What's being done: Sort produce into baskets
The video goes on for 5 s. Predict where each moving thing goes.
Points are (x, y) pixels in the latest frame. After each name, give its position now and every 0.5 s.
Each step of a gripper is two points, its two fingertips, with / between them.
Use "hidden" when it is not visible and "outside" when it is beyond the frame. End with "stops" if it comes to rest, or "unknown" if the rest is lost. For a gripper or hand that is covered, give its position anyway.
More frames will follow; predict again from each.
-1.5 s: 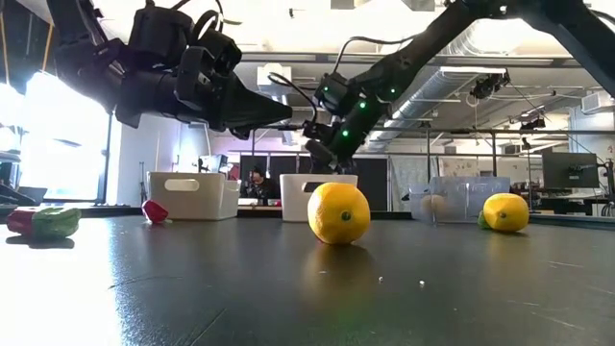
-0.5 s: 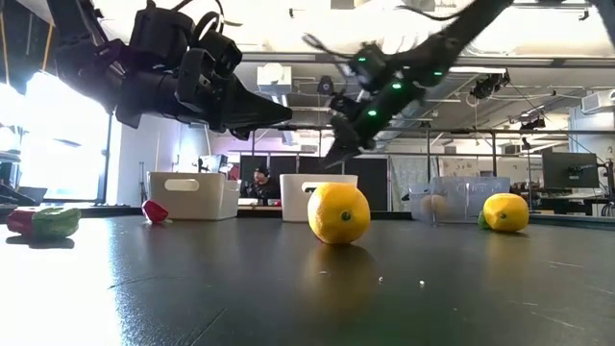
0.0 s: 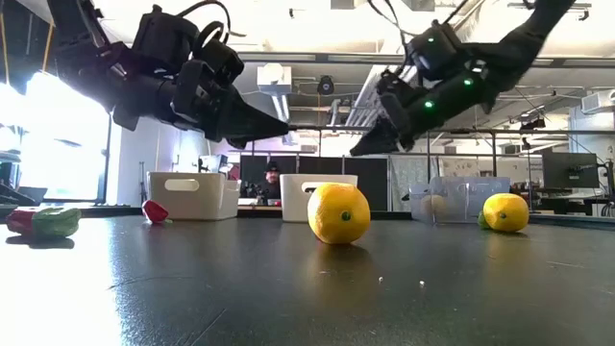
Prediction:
red pepper: (29, 221) (29, 221) (29, 221) (29, 221) (32, 219) (40, 213) (48, 207) (118, 162) (199, 126) (204, 171) hidden
left gripper: (288, 128)/(285, 131) (230, 136)/(230, 136) (172, 143)/(175, 141) (85, 160)/(106, 159) (10, 185)/(50, 186) (17, 200)/(45, 197) (24, 215)/(40, 209) (104, 170)/(112, 165) (190, 133)/(196, 129) (193, 176)/(200, 173) (197, 177)/(206, 174)
right gripper: (350, 152)/(354, 155) (355, 156)/(359, 158) (361, 159)/(364, 162) (365, 163)/(368, 166) (366, 167)/(369, 169) (367, 167)/(370, 170) stops

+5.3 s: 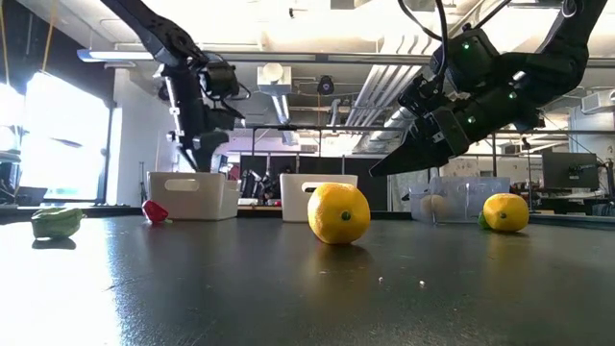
left gripper: (199, 178)/(209, 174) (229, 149)/(234, 148) (241, 121)/(247, 116) (250, 109)/(254, 102) (261, 112)/(262, 110) (273, 115)/(270, 118) (254, 120)/(252, 123) (247, 122)/(244, 125) (247, 122)/(244, 125) (248, 118)/(244, 121) (211, 124)/(211, 124)
right gripper: (369, 172)/(372, 175) (369, 172)/(372, 175) (367, 169)/(370, 172) (369, 173)/(372, 176) (368, 172)/(371, 175) (367, 170)/(370, 174) (361, 163)/(366, 169) (373, 152)/(382, 164) (388, 144)/(398, 159) (385, 134)/(392, 150) (356, 132)/(361, 144)

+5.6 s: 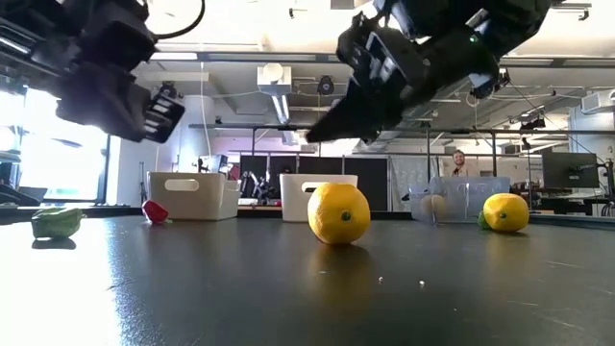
left gripper: (137, 141)/(144, 135) (105, 140)/(113, 132) (75, 142)/(84, 138) (30, 152)/(56, 156) (10, 176)/(58, 184) (113, 159)/(136, 160) (199, 141)/(200, 139) (226, 139)/(223, 141) (225, 147)/(223, 149) (225, 151)/(222, 153) (224, 153)/(222, 155)
right gripper: (306, 136)/(309, 140) (287, 134)/(291, 140) (273, 134)/(277, 141) (278, 147)/(282, 155) (279, 148)/(283, 156) (297, 150)/(302, 156) (314, 161)/(319, 166) (321, 183)/(329, 187) (317, 203)/(332, 206) (317, 216)/(330, 218) (316, 209)/(327, 209)

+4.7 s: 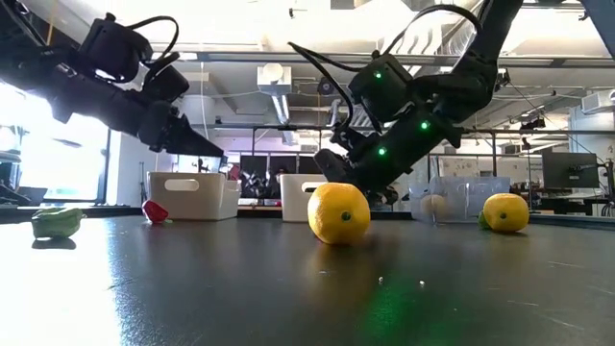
left gripper: (224, 153)/(221, 155) (225, 154)/(222, 156) (226, 154)/(223, 156) (226, 155)/(223, 157) (226, 155)/(223, 157) (226, 155)/(223, 157) (227, 154)/(224, 156) (227, 155)/(226, 154) (165, 142)/(172, 142) (62, 118)/(79, 124) (0, 104)/(4, 111)
right gripper: (318, 221)/(330, 222) (315, 200)/(326, 201) (312, 179)/(322, 180) (310, 177)/(321, 177) (309, 187)/(323, 187) (316, 167)/(323, 166) (336, 150)/(341, 153) (357, 155)/(360, 159) (365, 157)/(368, 162) (365, 154)/(368, 158) (366, 152)/(368, 157)

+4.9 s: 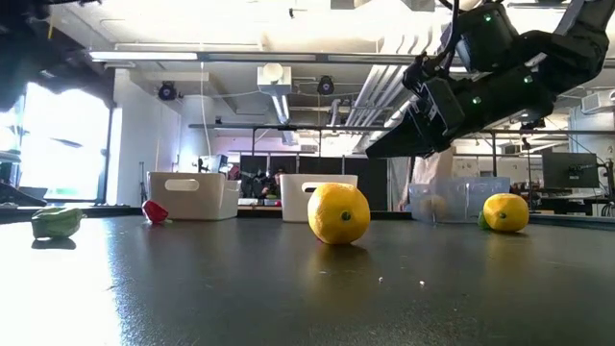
yellow-orange mango: hidden hidden hidden hidden hidden hidden (164, 98) (225, 99) (285, 99) (285, 90) (285, 83)
left gripper: (0, 104)/(4, 111) outside outside outside outside outside (123, 86)/(171, 88) (200, 92)/(220, 98) (278, 97)/(269, 107) (277, 88)/(271, 100) (275, 80)/(271, 95)
right gripper: (365, 152)/(368, 157) (367, 154)/(370, 158) (368, 157)/(371, 161) (369, 159)/(372, 163) (369, 161)/(373, 164) (370, 160)/(373, 164) (366, 150)/(370, 155) (341, 118)/(348, 128) (313, 80)/(322, 97) (306, 56)/(313, 75) (305, 52)/(312, 68)

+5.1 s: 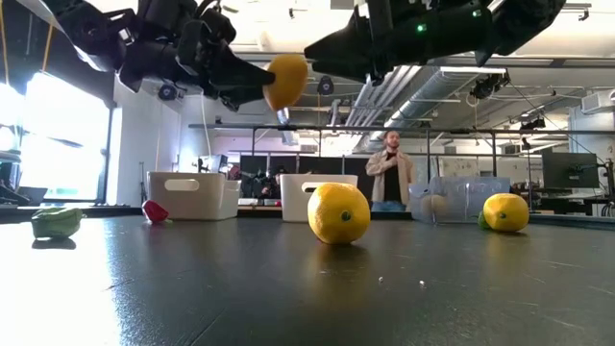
yellow-orange mango: (285, 82) (283, 83) (281, 84) (282, 82) (283, 78) (283, 74) (284, 70) (360, 108) (436, 145) (445, 181) (450, 198)
left gripper: (275, 78)/(271, 94) (274, 80)/(269, 95) (272, 81)/(267, 97) (271, 77)/(266, 95) (271, 72)/(267, 92) (270, 68)/(267, 88) (270, 63)/(268, 85) (264, 79)/(266, 96) (258, 95)/(264, 107) stops
right gripper: (305, 52)/(312, 67) (307, 63)/(314, 73) (304, 56)/(312, 66) (284, 51)/(297, 64) (276, 49)/(292, 61) (268, 48)/(287, 58) (259, 46)/(283, 55) (344, 93)/(363, 98) (429, 140)/(444, 141) (433, 179)/(456, 180) (436, 195)/(466, 195)

